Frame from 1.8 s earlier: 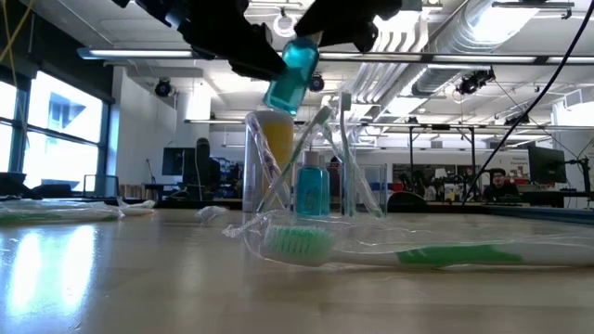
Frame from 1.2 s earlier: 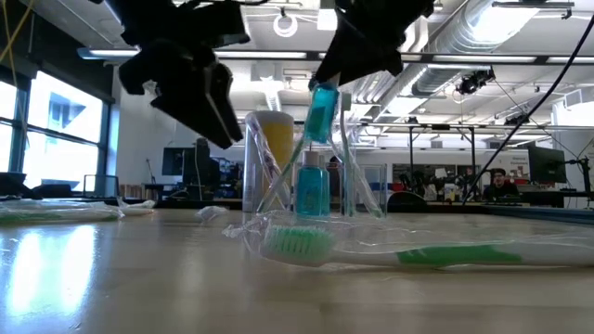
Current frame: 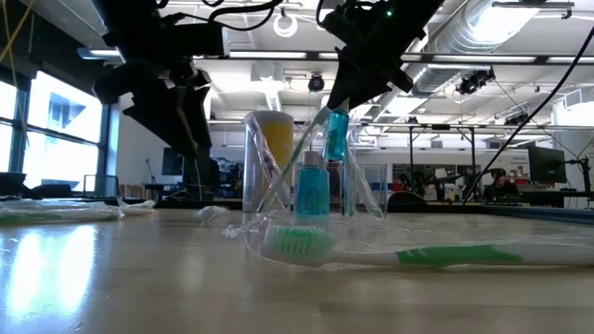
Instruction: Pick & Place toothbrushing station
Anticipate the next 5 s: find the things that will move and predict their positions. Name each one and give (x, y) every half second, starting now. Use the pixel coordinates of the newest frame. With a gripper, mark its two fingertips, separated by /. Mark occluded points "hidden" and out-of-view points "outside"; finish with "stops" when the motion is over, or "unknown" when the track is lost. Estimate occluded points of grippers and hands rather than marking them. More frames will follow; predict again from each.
small blue mouthwash bottle: (337, 130) (336, 139) (335, 143) (334, 145) (336, 160) (334, 173) (334, 184) stops
robot's left gripper: (208, 145)/(194, 156) (204, 147)/(192, 156) (197, 150)/(187, 158) (197, 150)/(188, 158) (197, 150)/(188, 158) (195, 151)/(186, 159) (195, 151)/(184, 159) (184, 156)/(171, 163) (156, 166)/(140, 169) (141, 156)/(121, 149) (154, 129)/(132, 112)
robot's right gripper: (330, 108)/(337, 112) (326, 116)/(334, 120) (328, 122)/(337, 127) (328, 123)/(337, 127) (326, 136)/(336, 140) (323, 146)/(338, 152) (319, 144)/(337, 152) (328, 114)/(337, 121) (382, 17)/(379, 34) outside/(399, 22) (472, 150)/(405, 157)

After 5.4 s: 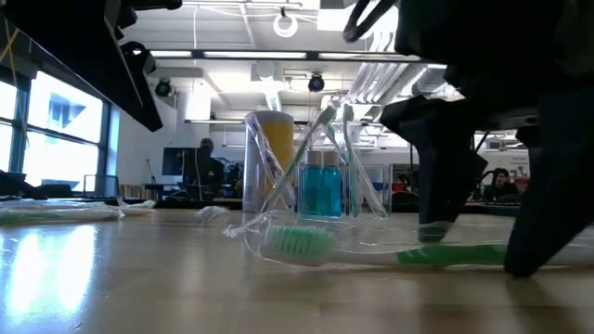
wrapped green and white toothbrush: (429, 250) (405, 249) (427, 128) (441, 31) (416, 30) (377, 56) (353, 93) (362, 108) (363, 112) (362, 110) (362, 107)
robot's left gripper: (158, 126)/(137, 110) (152, 149)/(131, 140) (151, 151)/(129, 143) (162, 144)/(136, 136) (197, 142)/(178, 149) (213, 154)/(200, 167) (223, 146)/(213, 157) (224, 132)/(215, 140) (229, 129)/(220, 136) (278, 74)/(278, 77) (320, 50)/(325, 39)
robot's right gripper: (493, 269)/(422, 244) (460, 294)/(436, 281) (478, 200)/(477, 199) (444, 31)/(444, 31) (402, 26)/(402, 26) (379, 51)/(379, 51) (353, 104)/(353, 104) (359, 108)/(359, 108) (365, 118)/(365, 118) (363, 116)/(363, 116) (364, 111)/(364, 111)

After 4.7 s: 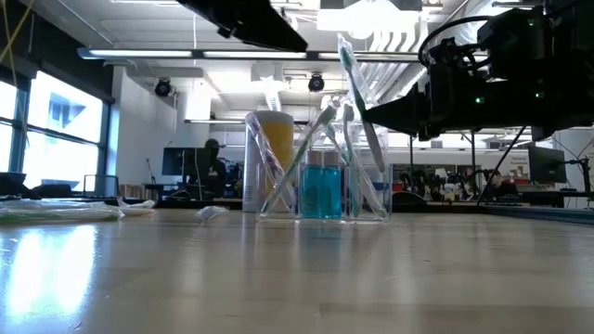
wrapped green and white toothbrush: (361, 109) (362, 105) (362, 105) (362, 107) (363, 112) (359, 124) (359, 135) (360, 145) (360, 153) (355, 155) (351, 156)
robot's left gripper: (300, 49)/(305, 49) (329, 45)/(332, 31) (342, 46)/(344, 33) (351, 53)/(356, 42) (354, 48)/(355, 47) (352, 57)/(352, 57) (354, 76)/(354, 76) (360, 99)/(361, 98) (358, 101)/(362, 94) (349, 52)/(352, 40) (181, 67)/(174, 51)
robot's right gripper: (363, 115)/(363, 115) (364, 111)/(364, 111) (364, 111)/(364, 111) (364, 113)/(364, 113) (364, 114)/(364, 114) (364, 120)/(365, 124) (367, 102)/(371, 109) (376, 74)/(380, 81) (377, 73)/(380, 80) (380, 66)/(382, 75) (381, 64)/(383, 73)

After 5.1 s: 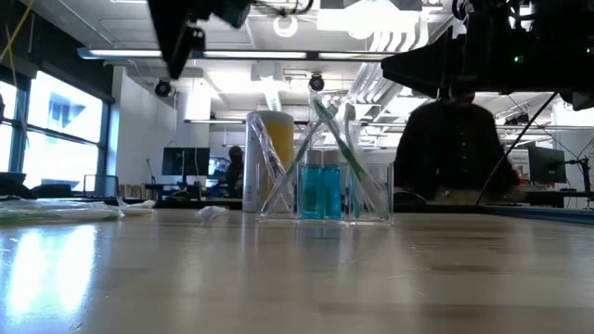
wrapped dark purple toothbrush: hidden hidden hidden hidden hidden hidden hidden (90, 184) (237, 42) (316, 32) (349, 49)
robot's left gripper: (169, 79)/(162, 64) (72, 120)/(36, 103) (29, 86)/outside (23, 109)/outside outside outside outside (76, 165)/(76, 165) (248, 24)/(248, 24) (282, 16)/(282, 16) (308, 32)/(308, 32)
robot's right gripper: (381, 64)/(383, 73) (381, 63)/(383, 72) (383, 57)/(381, 71) (390, 50)/(381, 70) (401, 39)/(386, 64) (422, 28)/(400, 59) (425, 31)/(402, 65) (439, 2)/(409, 42) outside outside/(340, 37) (349, 6)/(338, 49)

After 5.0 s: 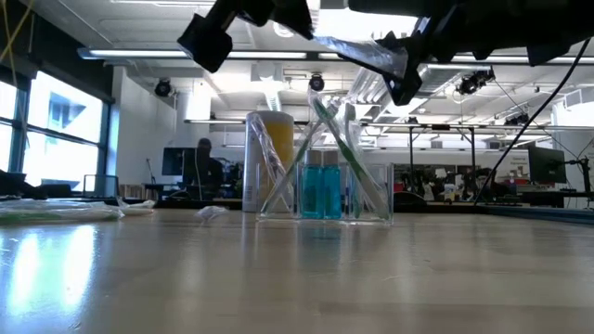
wrapped dark purple toothbrush: (349, 49) (352, 65) (353, 76) (347, 67) (357, 51) (356, 49) (351, 47) (350, 51) (344, 55) (319, 60) (293, 75)
robot's left gripper: (308, 32)/(308, 32) (318, 33)/(318, 33) (326, 28)/(321, 36) outside/(250, 18) (291, 5)/outside (309, 14)/outside outside (345, 1)/outside outside outside (292, 19)/(292, 18)
robot's right gripper: (349, 6)/(338, 49) (342, 46)/(339, 57) (341, 56)/(341, 58) (340, 69)/(340, 71) (345, 33)/(345, 34) (345, 33)/(345, 35) (340, 35)/(340, 36) (339, 42)/(338, 43) (339, 45)/(339, 46) (343, 43)/(339, 59) (362, 37)/(370, 50)

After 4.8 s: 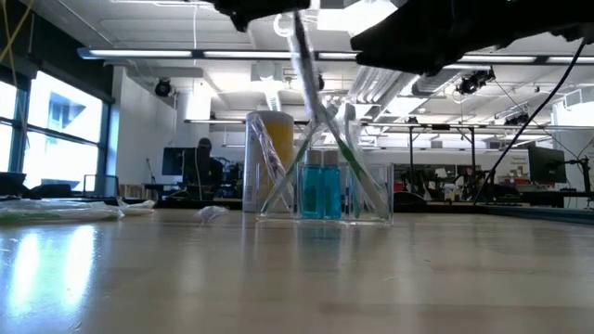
wrapped dark purple toothbrush: (304, 63) (275, 92) (276, 117) (277, 136) (278, 152) (274, 153) (269, 153) stops
robot's left gripper: outside (285, 59)/(285, 59) (285, 93)/(285, 93) (279, 110)/(280, 109) (287, 129)/(288, 128) (284, 128)/(287, 124) (297, 100)/(300, 98) (265, 78)/(259, 78) (149, 102)/(136, 98) (50, 147)/(41, 145) outside
robot's right gripper: (350, 42)/(354, 58) (373, 32)/(378, 44) (394, 13)/(396, 32) outside/(408, 23) outside/(407, 23) outside/(407, 24) outside/(407, 24) (412, 12)/(408, 36) (411, 20)/(408, 44) (409, 24)/(405, 47) (372, 50)/(372, 64)

